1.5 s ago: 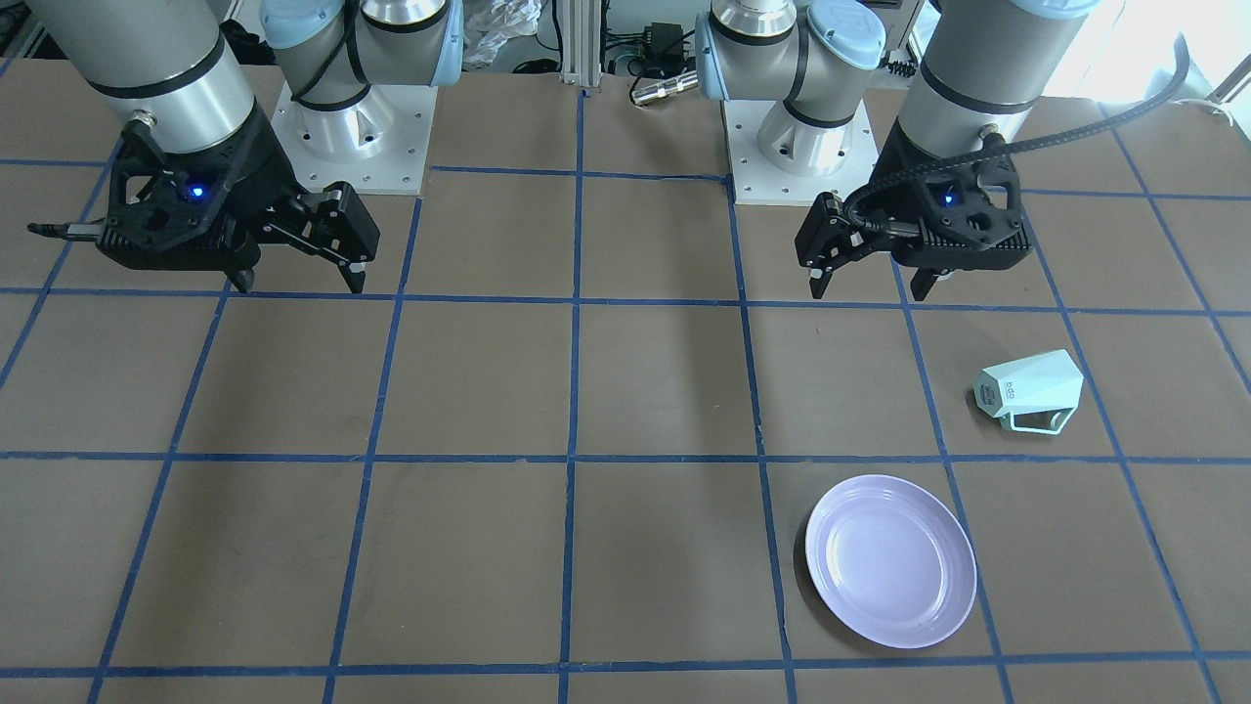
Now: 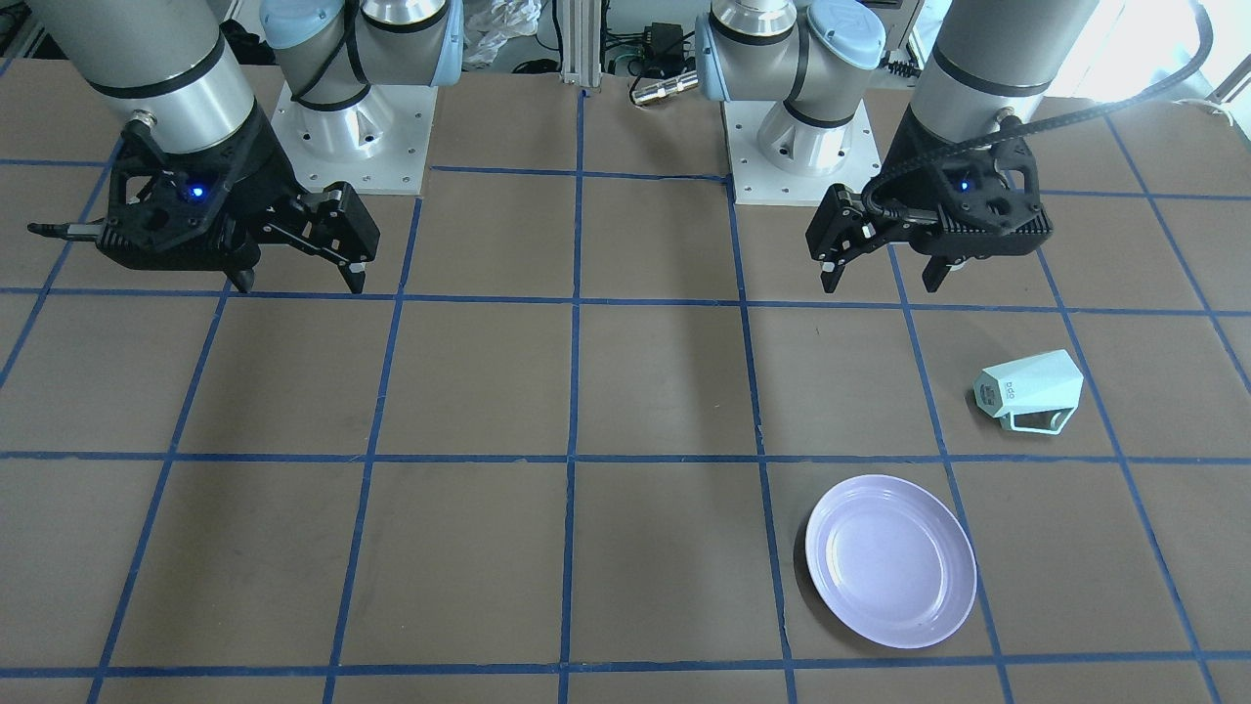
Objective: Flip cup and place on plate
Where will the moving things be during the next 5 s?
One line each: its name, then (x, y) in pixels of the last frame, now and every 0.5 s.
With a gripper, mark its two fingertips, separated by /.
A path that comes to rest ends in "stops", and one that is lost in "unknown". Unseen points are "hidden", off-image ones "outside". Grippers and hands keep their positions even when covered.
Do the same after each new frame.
robot's left gripper: (921, 288)/(829, 288) (935, 295)/(844, 297) (1017, 302)/(929, 301) (1088, 305)/(1010, 295) (1122, 312)/(1053, 299) (1121, 317)/(1069, 306) (1111, 329)/(1069, 319) (1103, 348)/(1071, 336) (1080, 360)/(1058, 346) (1058, 365)/(1047, 352) (1042, 368)/(1040, 356)

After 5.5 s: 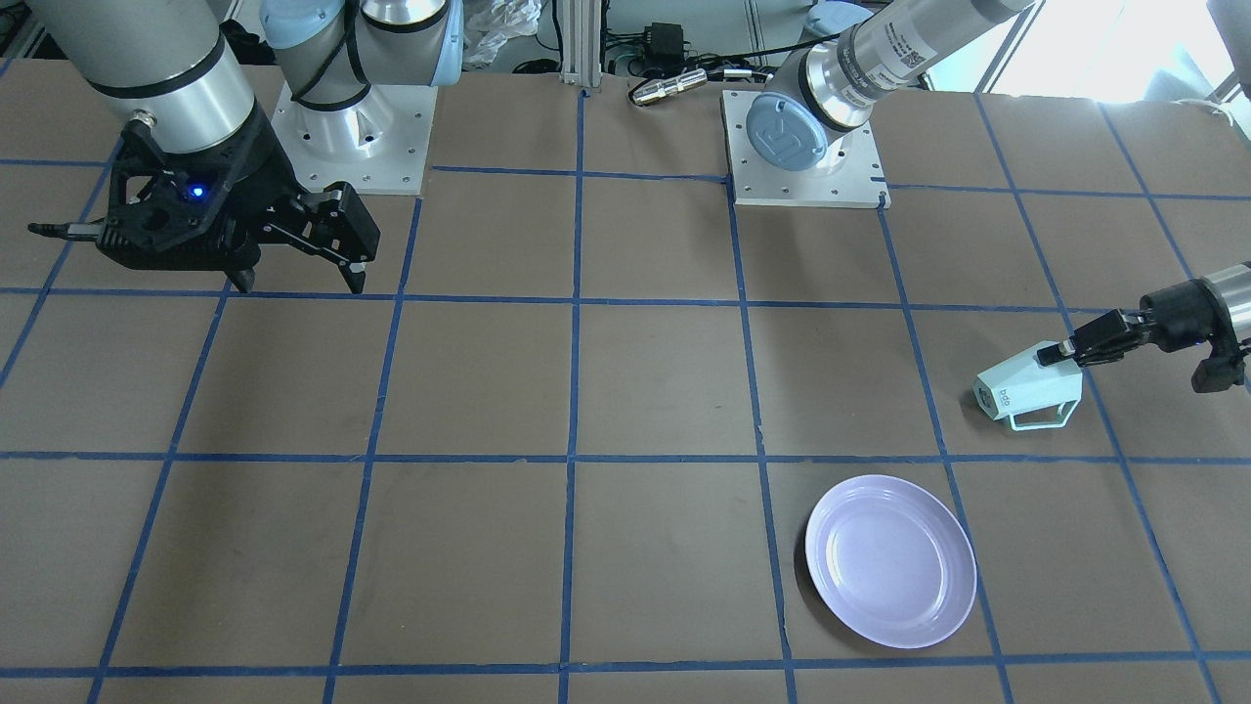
mint green faceted cup: (1030, 387) (1041, 374) (1053, 361) (1048, 364) (1037, 376) (1004, 430) (970, 483) (930, 524) (914, 535) (907, 534) (902, 532)
robot's left gripper: (1040, 361)/(1040, 359) (1059, 348)/(1059, 346) (1062, 329)/(1061, 327) (1046, 318)/(1044, 316) (1026, 338)/(1023, 336) (997, 379)/(992, 377) (947, 441)/(942, 438) (907, 485)/(903, 482) (896, 496)/(892, 493) (887, 497)/(882, 494) (925, 485)/(858, 451)

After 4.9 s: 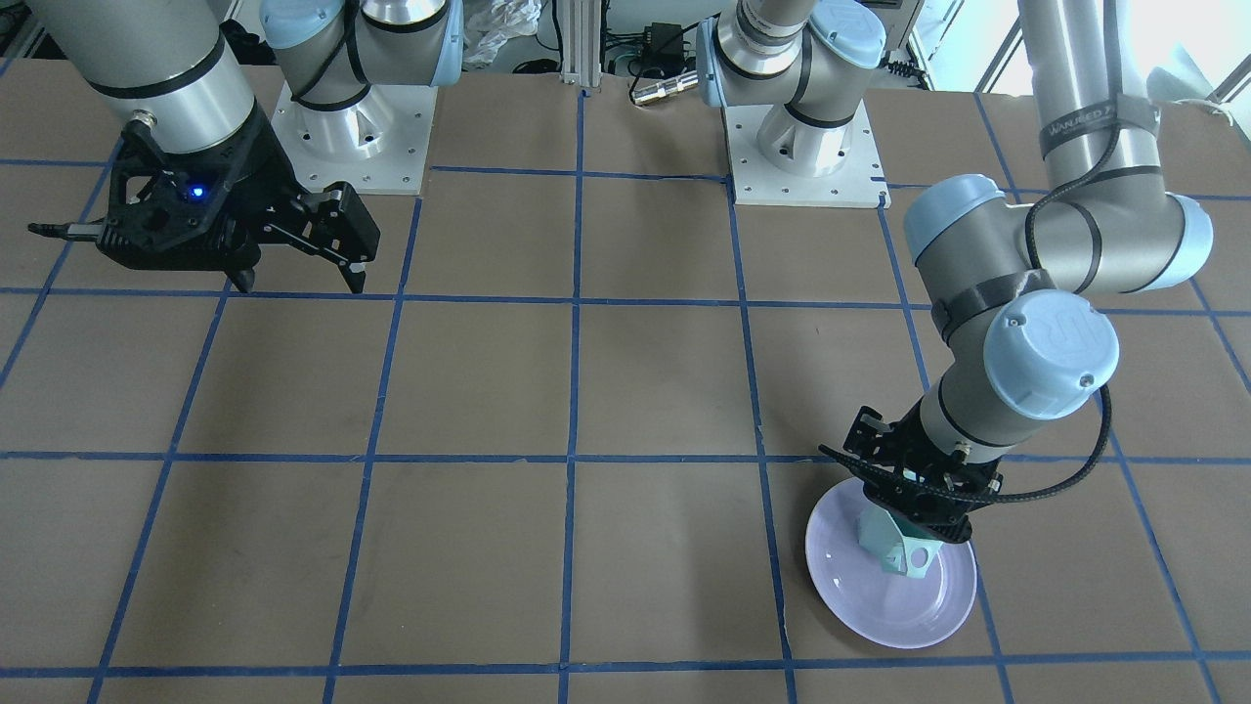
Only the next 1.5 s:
robot's left gripper: (916, 496)/(864, 468) (929, 397)/(841, 371) (898, 290)/(804, 278) (892, 231)/(800, 232)

